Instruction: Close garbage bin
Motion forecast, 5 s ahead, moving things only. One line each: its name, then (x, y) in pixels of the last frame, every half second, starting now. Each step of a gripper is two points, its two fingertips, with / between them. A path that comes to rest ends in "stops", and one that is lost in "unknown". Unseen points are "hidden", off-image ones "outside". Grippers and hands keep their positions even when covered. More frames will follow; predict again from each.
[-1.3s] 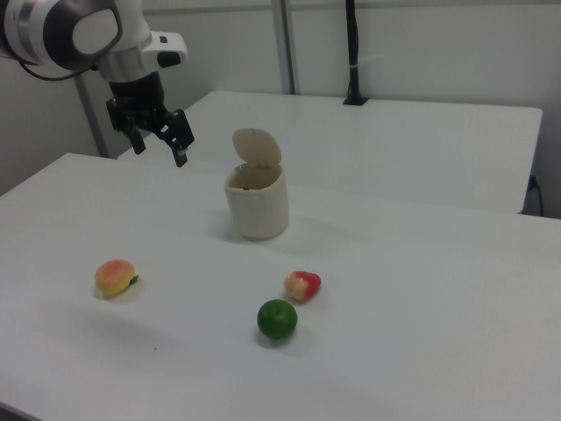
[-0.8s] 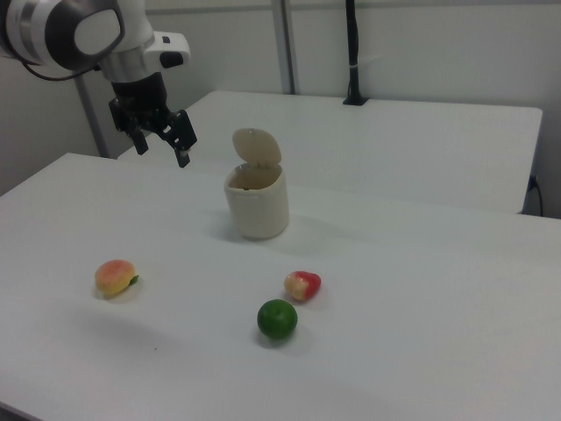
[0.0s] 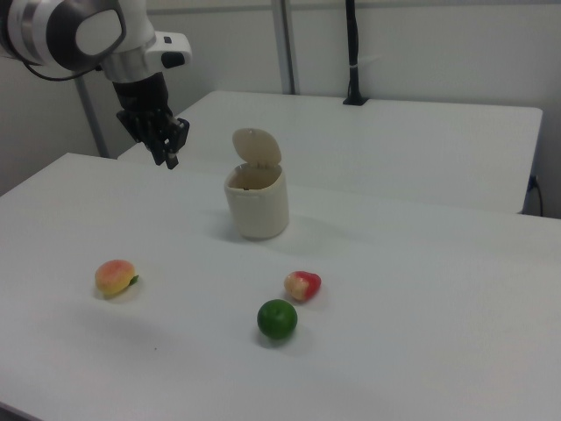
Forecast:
cream garbage bin lid: (257, 147) (257, 147) (257, 147) (257, 147) (257, 147) (257, 147) (257, 147) (257, 147) (256, 152) (255, 158) (253, 163)
black robot gripper: (160, 163)/(171, 168) (173, 156)/(181, 160) (185, 149)/(192, 153) (199, 141)/(205, 145) (222, 127)/(227, 130) (245, 113)/(250, 116) (253, 116)/(258, 118) (256, 124)/(261, 126) (252, 135)/(257, 137) (248, 146)/(253, 149) (245, 158)/(249, 160)

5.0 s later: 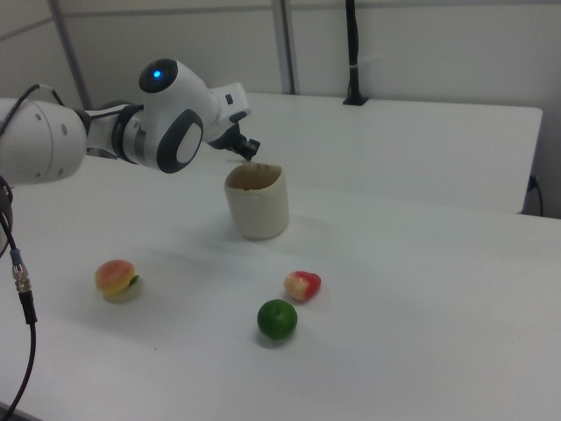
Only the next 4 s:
cream garbage bin lid: (253, 163) (254, 170) (254, 176) stops
black robot gripper: (245, 158)/(249, 160) (243, 170)/(248, 172) (242, 182)/(246, 184) (242, 182)/(246, 184) (227, 170)/(232, 173) (191, 154)/(208, 161) (136, 139)/(176, 154) (129, 141)/(170, 156) (124, 143)/(165, 158)

